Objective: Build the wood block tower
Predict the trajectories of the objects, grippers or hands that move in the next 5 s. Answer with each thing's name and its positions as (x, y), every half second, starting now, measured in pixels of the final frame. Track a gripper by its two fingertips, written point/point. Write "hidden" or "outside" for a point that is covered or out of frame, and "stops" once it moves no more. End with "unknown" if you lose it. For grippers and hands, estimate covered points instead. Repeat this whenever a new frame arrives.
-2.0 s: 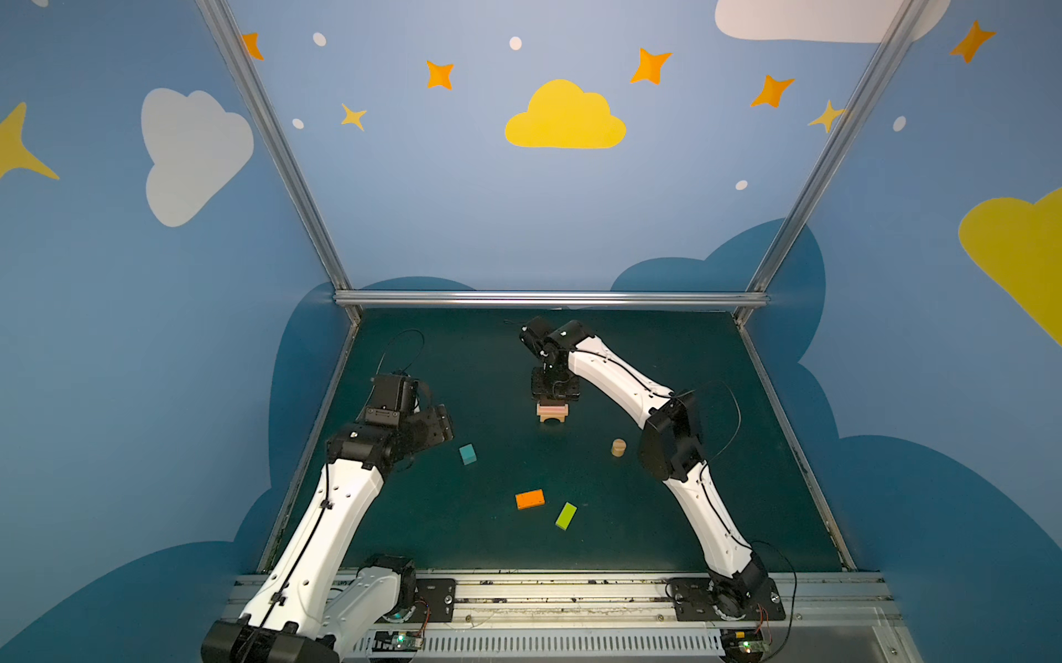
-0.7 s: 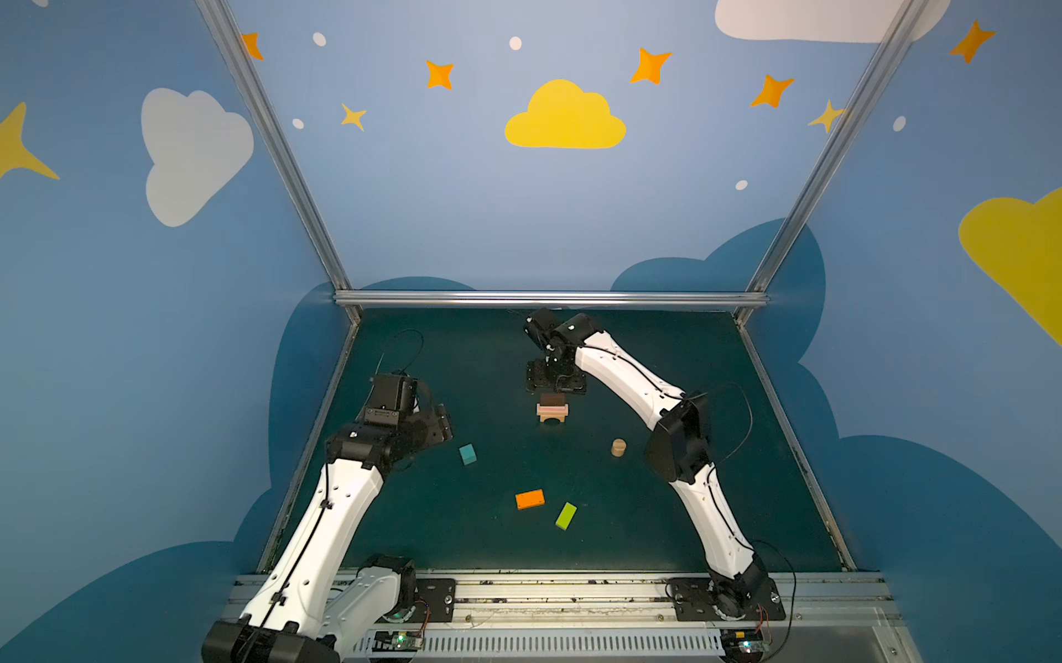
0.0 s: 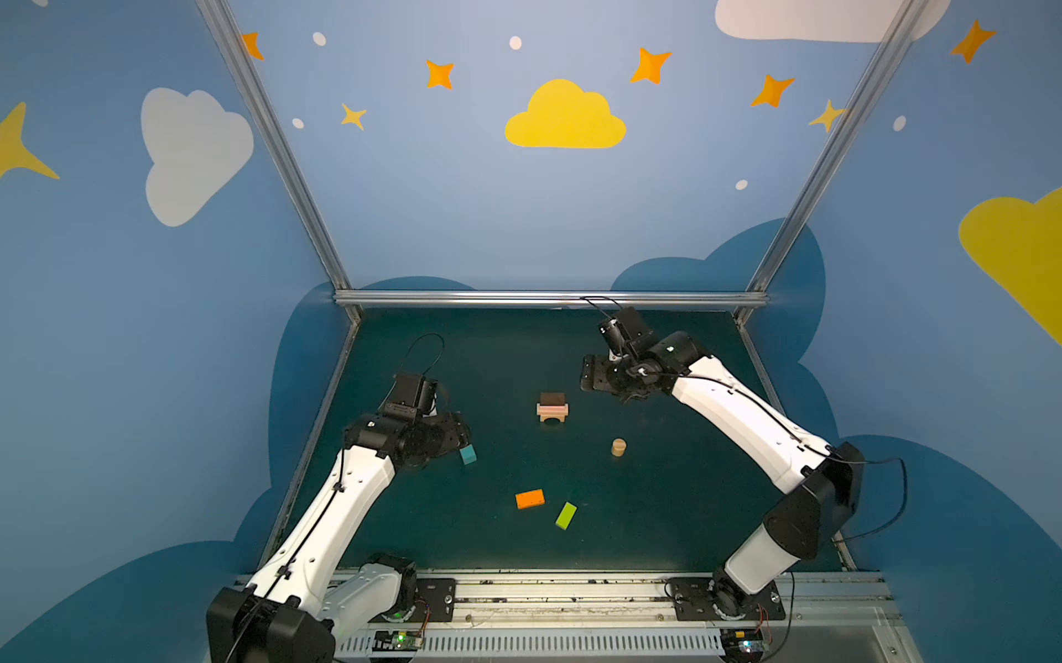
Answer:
robot's left gripper: (440, 445)/(469, 434) (460, 465)/(493, 456) (490, 492)/(526, 484) (513, 509)/(546, 495) (521, 514)/(554, 499) (511, 511)/(544, 496) (513, 505)/(546, 493) stops
robot's right gripper: (581, 380)/(618, 386) (604, 396)/(640, 403) (619, 409)/(654, 418) (631, 418)/(666, 429) stops

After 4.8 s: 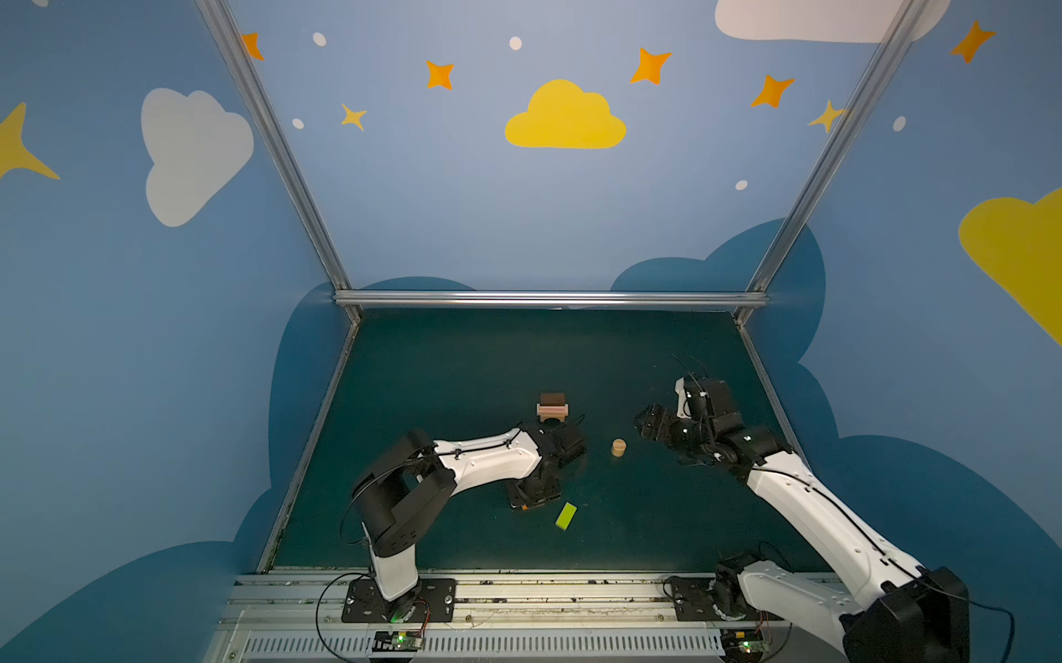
orange block: (529, 499) (534, 463) (538, 428) (544, 399) stops
robot's left gripper: (519, 506)/(542, 499) (526, 484)/(549, 479) (522, 420)/(546, 418) (532, 396)/(555, 397) stops

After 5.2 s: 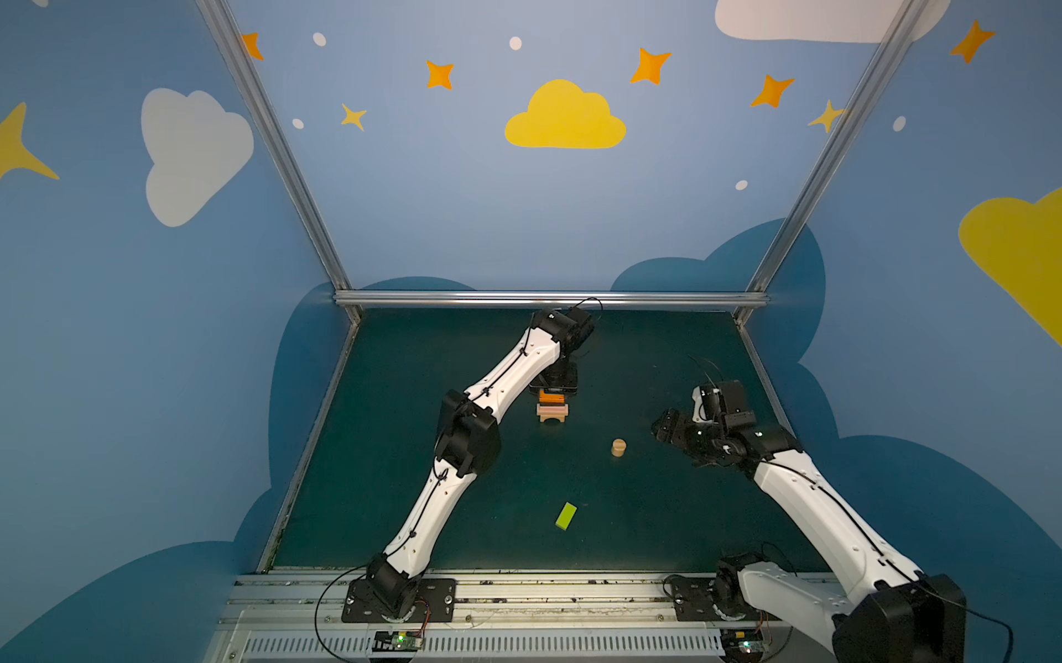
robot's left gripper: (539, 394)/(562, 395) (539, 395)/(563, 395) (539, 394)/(563, 395) (539, 396)/(564, 397) (539, 396)/(564, 397) (539, 397)/(565, 397) (539, 397)/(566, 397) (536, 395)/(564, 395) (535, 370)/(566, 368) (511, 374)/(546, 374) (466, 400)/(505, 401)
robot's right gripper: (653, 427)/(684, 444) (652, 429)/(684, 445) (653, 430)/(684, 446) (653, 430)/(684, 446) (653, 429)/(684, 446) (653, 430)/(684, 447) (653, 430)/(684, 447) (654, 429)/(684, 446) (655, 428)/(685, 445) (642, 423)/(669, 434) (594, 461)/(622, 449)

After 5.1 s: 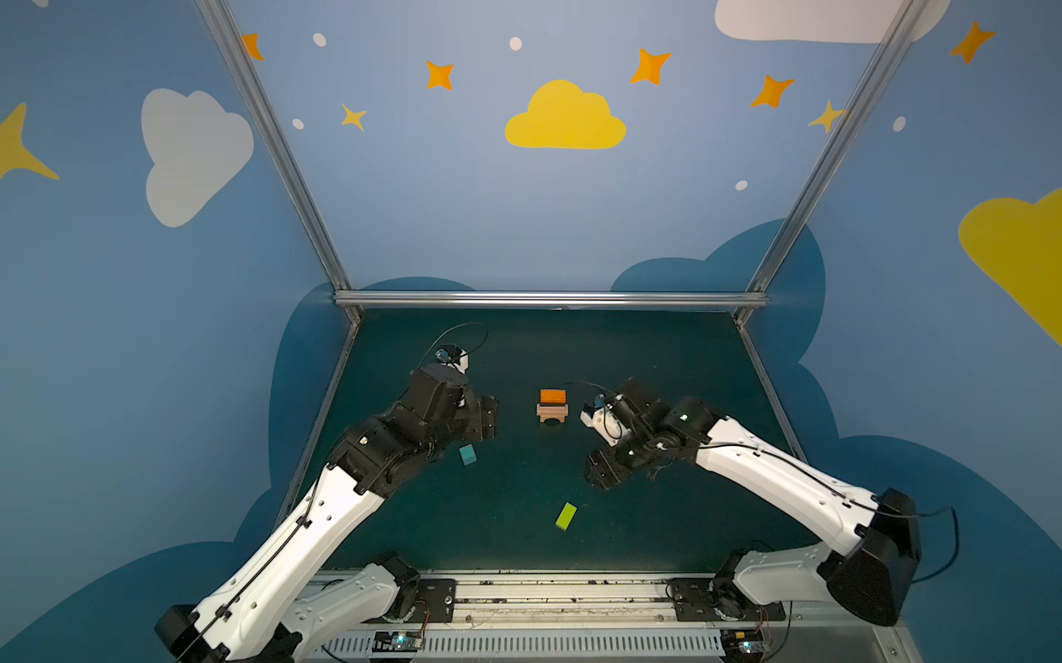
lime green block: (566, 515) hidden hidden hidden hidden hidden hidden hidden hidden (558, 396) (555, 395)
robot's left gripper: (457, 403)/(497, 404) (433, 416)/(476, 416) (424, 422)/(468, 420) (425, 422)/(468, 419) (427, 422)/(470, 419) (426, 422)/(470, 418) (426, 422)/(469, 418) (417, 417)/(461, 412) (410, 423)/(450, 411) stops
robot's right gripper: (586, 479)/(612, 461) (566, 523)/(585, 494) (556, 526)/(574, 497) (558, 528)/(574, 502) (560, 528)/(574, 506) (562, 526)/(574, 508) (561, 513)/(573, 498) (556, 458)/(572, 447) (547, 410)/(564, 405) (547, 399)/(565, 398) (544, 395)/(562, 395)

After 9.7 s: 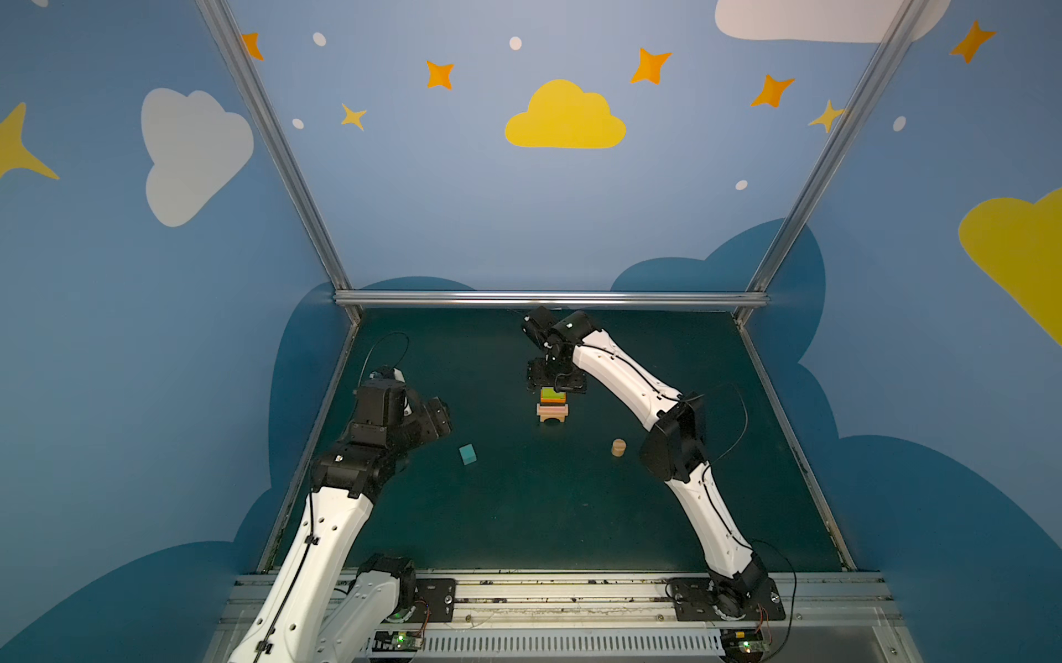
robot's left gripper: (409, 423)/(447, 408) (412, 426)/(449, 411) (425, 438)/(459, 425) (440, 454)/(475, 442) (450, 463)/(483, 452) (458, 464)/(485, 454) (462, 461)/(486, 453) (460, 459)/(481, 453) (460, 459)/(476, 454) stops
robot's right gripper: (536, 389)/(569, 391) (550, 375)/(585, 378) (594, 384)/(630, 391) (626, 397)/(660, 409) (650, 405)/(682, 420) (659, 411)/(689, 428) stops

